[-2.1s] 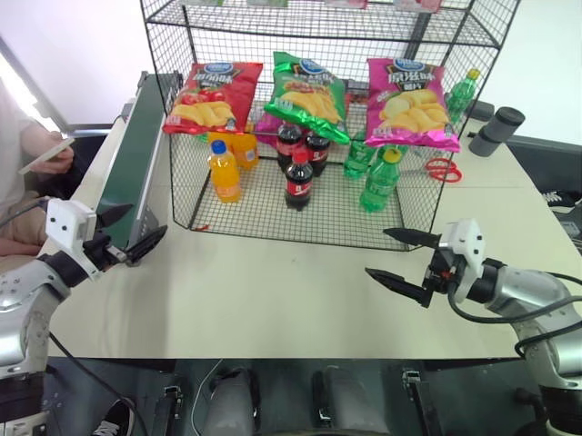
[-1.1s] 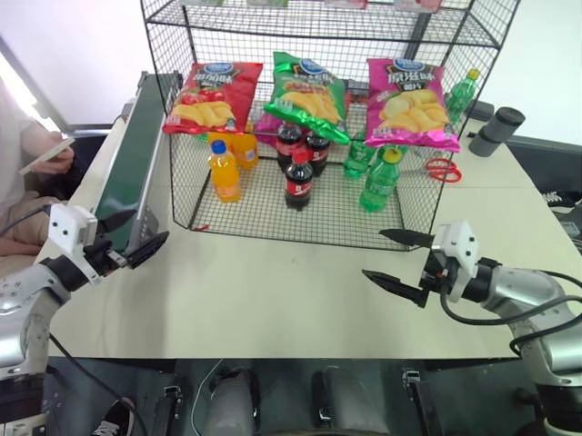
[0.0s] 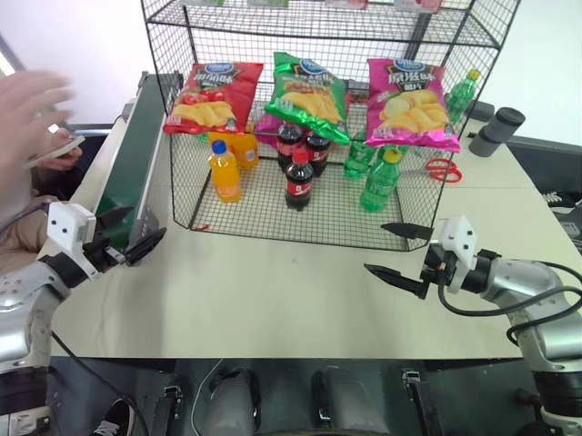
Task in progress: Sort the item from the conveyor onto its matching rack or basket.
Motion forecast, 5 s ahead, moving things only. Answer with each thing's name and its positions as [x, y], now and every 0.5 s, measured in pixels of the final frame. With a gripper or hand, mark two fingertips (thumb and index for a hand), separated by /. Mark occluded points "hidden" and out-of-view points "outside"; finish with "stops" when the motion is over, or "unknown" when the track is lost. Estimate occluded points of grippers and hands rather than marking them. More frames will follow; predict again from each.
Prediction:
green chip bag: [308, 95] [239, 103] [153, 112] [91, 106] [138, 108] [161, 94] [145, 84] [148, 91] [150, 99] [146, 109] [139, 121]
left gripper: [133, 206]/[166, 228] [145, 204]/[176, 227] [157, 202]/[186, 225] [165, 201]/[194, 223] [168, 205]/[197, 227] [169, 205]/[198, 227] [161, 196]/[191, 218] [162, 202]/[191, 222] [162, 206]/[191, 223] [158, 203]/[188, 222] [143, 211]/[178, 232]
right gripper: [381, 226]/[364, 264] [384, 230]/[366, 269] [387, 235]/[368, 274] [385, 236]/[367, 275] [376, 234]/[360, 274] [370, 228]/[354, 269] [367, 217]/[352, 258] [367, 217]/[351, 257] [367, 218]/[351, 257] [360, 218]/[345, 256] [336, 214]/[322, 253]
hand on the left: [71, 114]/[74, 94] [134, 87]/[146, 72] [119, 68]/[137, 66] [59, 45]/[77, 44] [94, 78]/[111, 75] [125, 87]/[141, 85] [156, 87]/[170, 90] [156, 94]/[171, 93] [148, 107]/[158, 99] [123, 130]/[120, 110] outside

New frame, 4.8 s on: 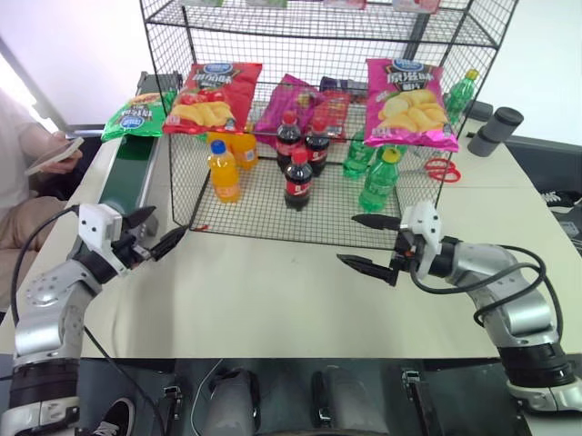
green chip bag: [142, 116] [135, 129] [130, 144] [123, 159] [119, 176] [112, 195] [106, 217] [99, 227] [104, 191] [144, 208] [212, 227]
left gripper: [156, 207]/[187, 226] [125, 218]/[164, 240] [90, 223]/[125, 251] [61, 226]/[93, 260] [64, 232]/[95, 264] [64, 229]/[95, 263] [69, 226]/[98, 262] [87, 237]/[95, 250] [89, 223]/[91, 213] [134, 221]/[130, 217] [195, 232]/[190, 234]
right gripper: [352, 217]/[336, 255] [312, 210]/[301, 250] [303, 208]/[294, 248] [296, 208]/[288, 249] [295, 208]/[286, 250] [294, 209]/[285, 251] [294, 208]/[285, 249] [295, 208]/[286, 249] [301, 209]/[291, 249] [318, 217]/[309, 256] [331, 241]/[324, 274]
hand on the right: [65, 136]/[81, 154] [59, 140]/[72, 155] stops

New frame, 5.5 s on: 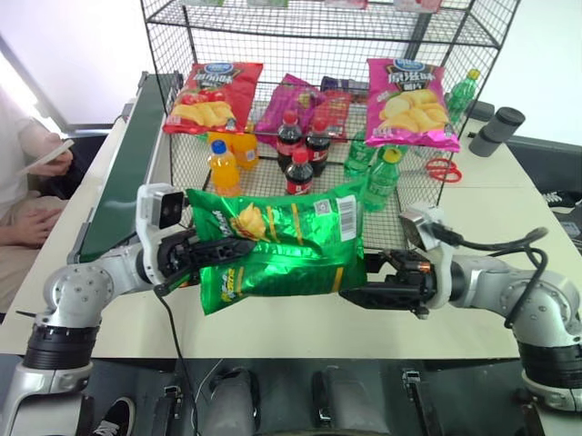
green chip bag: [280, 246] [285, 221] [290, 190] [296, 159] [313, 114] [328, 93] [328, 91] [318, 95] stops
left gripper: [256, 243]/[251, 251] [239, 233]/[241, 244] [217, 222]/[229, 237] [195, 210]/[216, 230] [200, 199]/[227, 220] [204, 196]/[236, 218] [208, 194]/[242, 216] [212, 194]/[248, 215] [216, 194]/[251, 215] stops
right gripper: [344, 264]/[338, 292] [345, 236]/[340, 262] [351, 200]/[346, 224] [357, 163]/[353, 186] [364, 120]/[359, 134] [372, 98]/[369, 106] [368, 87]/[364, 95] [355, 90]/[345, 104] [348, 103]/[336, 119] [341, 114]/[332, 126] [335, 125]/[328, 133]

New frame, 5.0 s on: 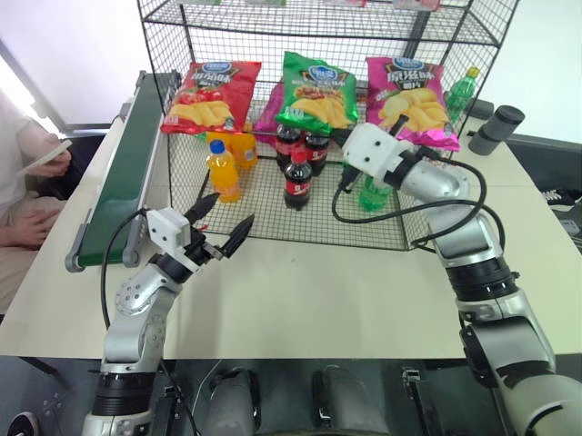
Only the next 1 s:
right gripper: [335, 125]/[328, 133] [338, 119]/[327, 140] [341, 115]/[326, 149]

